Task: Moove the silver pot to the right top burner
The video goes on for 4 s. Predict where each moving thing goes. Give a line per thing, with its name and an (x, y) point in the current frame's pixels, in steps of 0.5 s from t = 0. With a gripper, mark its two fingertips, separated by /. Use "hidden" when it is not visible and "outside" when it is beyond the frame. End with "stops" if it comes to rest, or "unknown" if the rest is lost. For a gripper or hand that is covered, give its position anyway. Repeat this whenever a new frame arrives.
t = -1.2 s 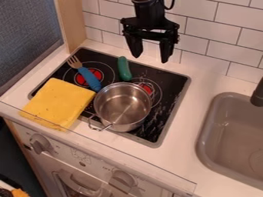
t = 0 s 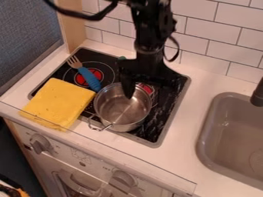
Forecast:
silver pot: (122, 107) (123, 106) (133, 104) (132, 92) (130, 79) (159, 66) (188, 65) (187, 72) (186, 71)
black robot gripper: (129, 97)/(171, 100) (139, 113)/(166, 121) (153, 116)/(159, 124) (153, 101)/(159, 109) (153, 85)/(159, 95) (179, 72)/(185, 82) (205, 72)/(210, 83) (199, 82)/(209, 92) (191, 84)/(208, 96)

